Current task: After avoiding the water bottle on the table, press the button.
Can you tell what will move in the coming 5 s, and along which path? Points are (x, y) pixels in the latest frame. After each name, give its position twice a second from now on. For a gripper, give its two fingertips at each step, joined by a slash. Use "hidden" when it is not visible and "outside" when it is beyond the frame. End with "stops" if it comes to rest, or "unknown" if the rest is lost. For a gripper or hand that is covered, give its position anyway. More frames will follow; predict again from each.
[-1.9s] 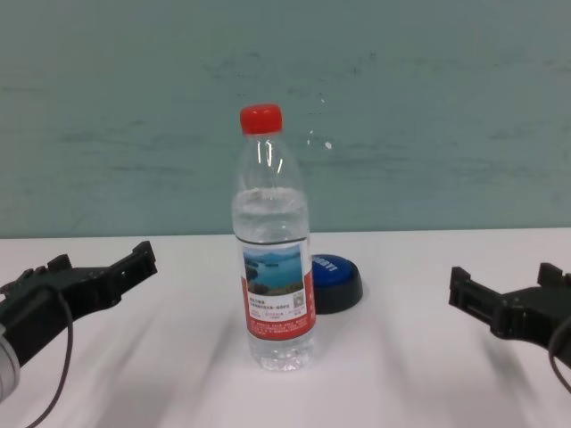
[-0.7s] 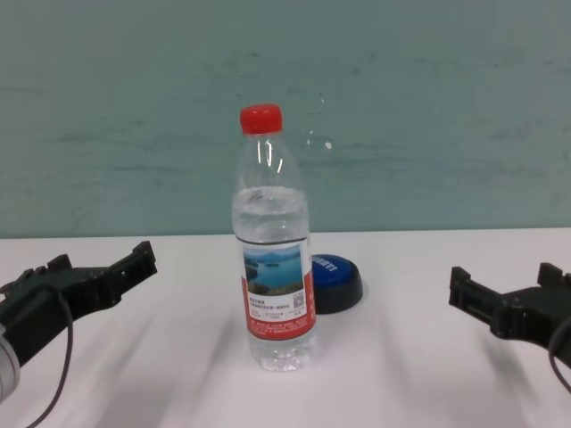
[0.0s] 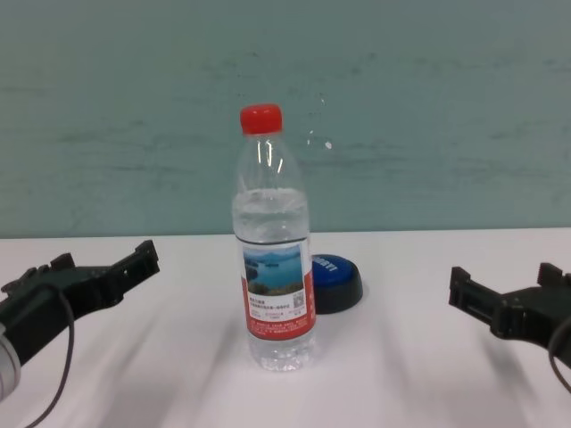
robot's left gripper: (47, 240)/(129, 248) (39, 244)/(124, 253) (32, 253)/(122, 263) (48, 268)/(139, 280) (73, 282)/(163, 296) (90, 288)/(181, 303) (89, 289)/(182, 305) (75, 287)/(168, 302) (72, 288)/(164, 302) (82, 285)/(170, 300) (99, 281)/(184, 297)

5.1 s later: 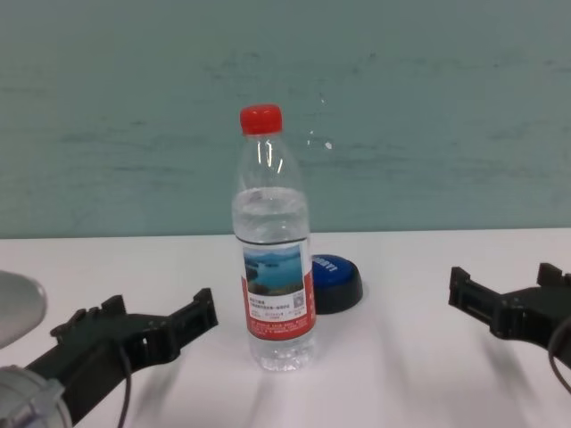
robot's left gripper: (103, 281)/(188, 296) (119, 278)/(202, 294) (125, 281)/(207, 297) (128, 281)/(209, 298) (129, 278)/(210, 295) (131, 276)/(211, 293) (132, 274)/(212, 291) (127, 272)/(208, 289) (108, 274)/(193, 290) (88, 276)/(177, 291) (81, 279)/(173, 293)

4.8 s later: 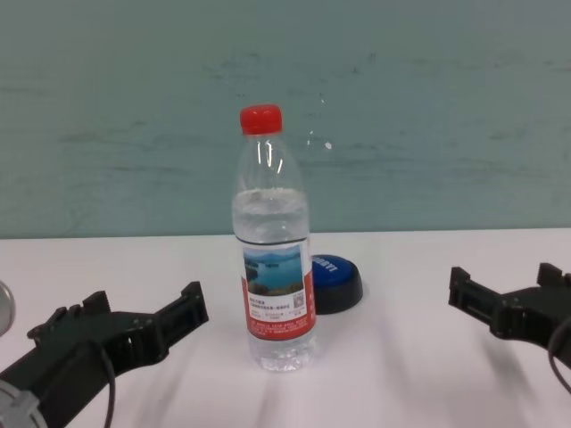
robot's left gripper: (85, 278)/(176, 292) (66, 280)/(160, 294) (12, 280)/(111, 291) outside/(66, 285) outside/(44, 276) outside/(36, 262) outside/(49, 250) outside/(76, 241) (28, 212)/(100, 233) (64, 204)/(131, 227) (96, 192)/(158, 218)

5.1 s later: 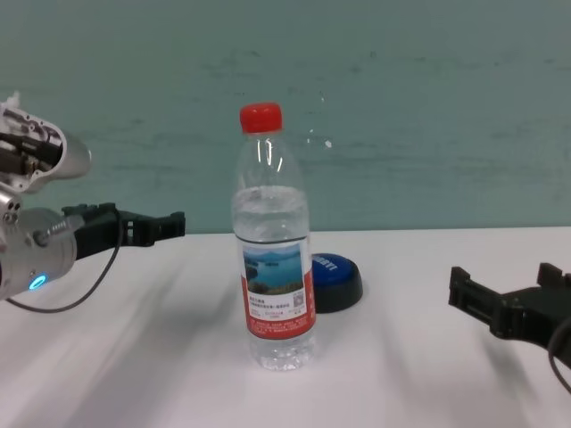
robot's left gripper: (100, 191)/(162, 216) (116, 188)/(177, 214) (133, 190)/(192, 215) (150, 191)/(207, 216) (165, 190)/(221, 216) (176, 190)/(232, 217) (184, 190)/(239, 217) (189, 190)/(244, 217) (190, 189)/(244, 216) (184, 189)/(239, 215) (174, 189)/(230, 215)

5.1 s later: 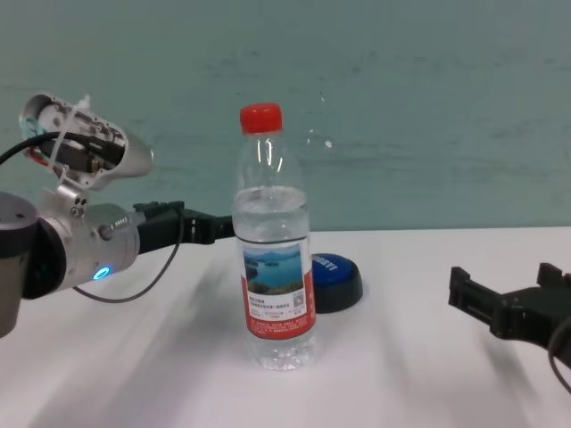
robot's left gripper: (172, 189)/(228, 215) (162, 188)/(218, 213) (141, 186)/(200, 210) (119, 187)/(180, 210) (107, 188)/(172, 210) (101, 196)/(168, 216) (92, 208)/(162, 227) (84, 219)/(158, 237) (81, 228)/(156, 245) (78, 235)/(155, 252) (77, 241)/(156, 258)

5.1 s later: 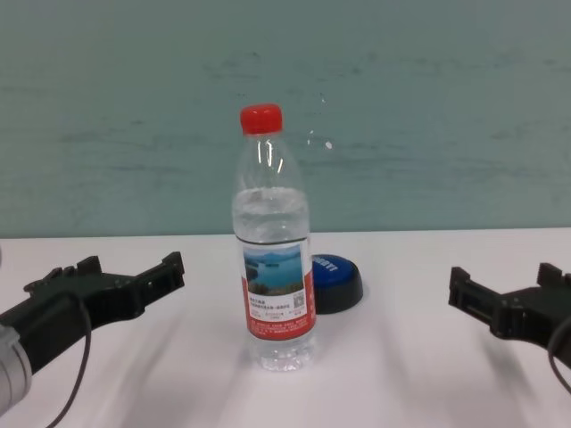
robot's left gripper: (76, 243)/(156, 259) (69, 249)/(149, 264) (66, 250)/(148, 265) (69, 256)/(150, 270) stops
robot's right gripper: (452, 263)/(536, 262) (452, 263)/(536, 262) (452, 263)/(536, 262) (452, 263)/(536, 262) (452, 263)/(536, 262) (451, 262)/(534, 262) (448, 259)/(530, 258) (438, 244)/(517, 241) (413, 222)/(489, 217) (388, 208)/(461, 200) (373, 201)/(444, 192)

